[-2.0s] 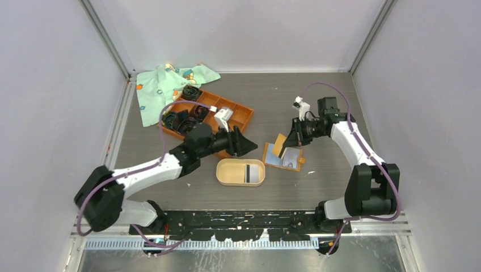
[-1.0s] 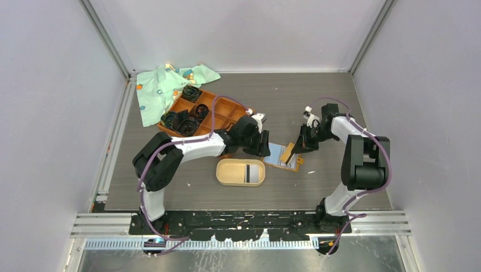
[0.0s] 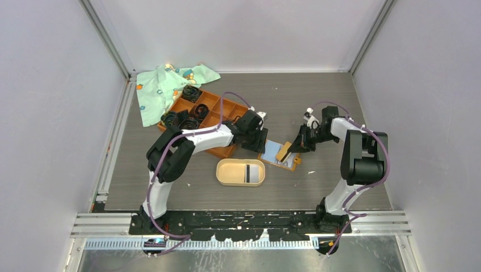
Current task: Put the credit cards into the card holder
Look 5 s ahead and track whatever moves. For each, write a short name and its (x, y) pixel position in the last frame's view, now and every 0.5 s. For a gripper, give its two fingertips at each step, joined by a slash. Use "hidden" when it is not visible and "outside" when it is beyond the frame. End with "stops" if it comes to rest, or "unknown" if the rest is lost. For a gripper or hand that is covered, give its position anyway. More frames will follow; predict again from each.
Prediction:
robot's left gripper: (256, 150)/(264, 152) (258, 149)/(265, 151) (260, 150)/(266, 151) (261, 150)/(266, 151) (262, 150)/(267, 151) (264, 150)/(269, 151) (265, 150)/(269, 151) (263, 149)/(270, 151) (281, 164)/(284, 166) (286, 163)/(289, 164) (286, 163)/(289, 165)

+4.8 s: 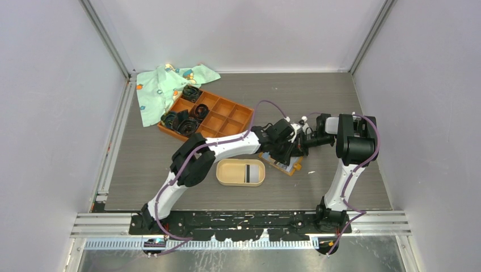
robot's left gripper: (286, 163)/(289, 165) (286, 162)/(290, 164) (287, 161)/(291, 163) (286, 158)/(289, 160) (283, 156)/(286, 158) (277, 157)/(281, 159) (265, 143)/(268, 145) (257, 142)/(260, 143) (261, 146)/(264, 148) (269, 156)/(272, 157) (263, 145)/(270, 149)
robot's right gripper: (282, 154)/(283, 155) (282, 154)/(283, 155) (282, 154)/(283, 155) (281, 151)/(283, 154) (281, 146)/(285, 151) (282, 147)/(288, 152) (287, 147)/(288, 148) (285, 154)/(285, 154) (281, 152)/(281, 152) (287, 134)/(297, 129) (287, 148)/(291, 148)

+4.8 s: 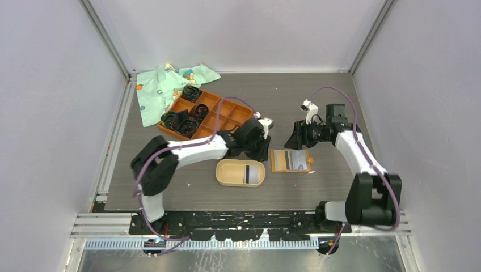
robot's left gripper: (263, 156)/(268, 158) (269, 143)/(276, 144) (269, 154)/(278, 155) (273, 155)/(278, 155) (275, 158)/(280, 158) stops
robot's right gripper: (285, 146)/(294, 142) (289, 153)/(290, 153) (289, 158)/(290, 158) (290, 160)/(290, 161) (290, 160)/(290, 160) stops

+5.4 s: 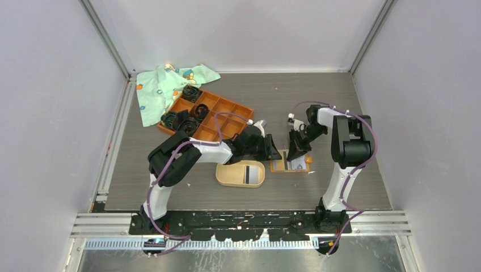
robot's left gripper: (275, 159)/(281, 158) (274, 159)/(281, 158) (274, 159)/(281, 158) (279, 159)/(284, 157) (282, 157)/(287, 156) (293, 157)/(299, 156) (290, 154)/(297, 155) (255, 146)/(267, 157) (236, 163)/(251, 170) (237, 172)/(250, 171) (239, 174)/(252, 173)
robot's right gripper: (288, 160)/(288, 160) (288, 160)/(288, 160) (287, 160)/(288, 160) (287, 160)/(287, 160) (289, 155)/(291, 155) (299, 145)/(301, 146) (308, 135)/(311, 135) (298, 142)/(303, 137) (297, 145)/(301, 139) (295, 145)/(300, 140) (291, 147)/(295, 143)

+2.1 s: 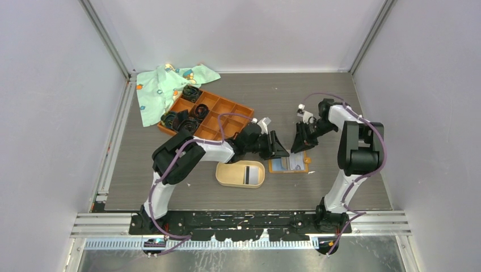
robot's left gripper: (283, 157)/(289, 155) (295, 158)/(301, 156) (288, 147)/(294, 150) (244, 152)/(259, 165) (235, 164)/(251, 170) (239, 171)/(252, 171) (242, 174)/(254, 172) (250, 174)/(259, 171) (252, 172)/(260, 170) (247, 173)/(257, 171) (247, 173)/(257, 172)
robot's right gripper: (291, 151)/(294, 152) (303, 143)/(305, 144) (305, 135)/(310, 134) (297, 144)/(302, 138) (297, 145)/(301, 139) (294, 145)/(298, 141) (291, 147)/(295, 143) (291, 147)/(295, 142) (291, 147)/(295, 143) (289, 147)/(293, 143) (270, 170)/(272, 164)

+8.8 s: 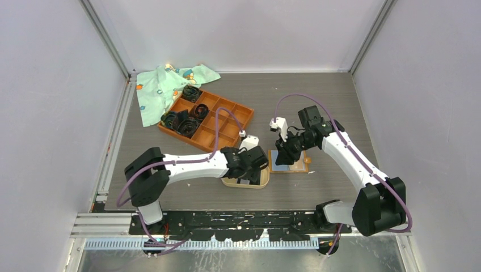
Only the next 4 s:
robot's left gripper: (235, 170)/(252, 174) (238, 170)/(257, 175) (240, 172)/(258, 176) (243, 172)/(253, 173) (241, 166)/(254, 170) (237, 142)/(254, 149) (233, 148)/(247, 153) (234, 172)/(249, 178) (237, 175)/(255, 181)
robot's right gripper: (276, 163)/(277, 159) (276, 163)/(277, 159) (276, 163)/(277, 159) (274, 163)/(276, 159) (277, 162)/(278, 157) (285, 137)/(295, 119) (273, 145)/(282, 137) (267, 162)/(273, 160) (263, 158)/(270, 157)

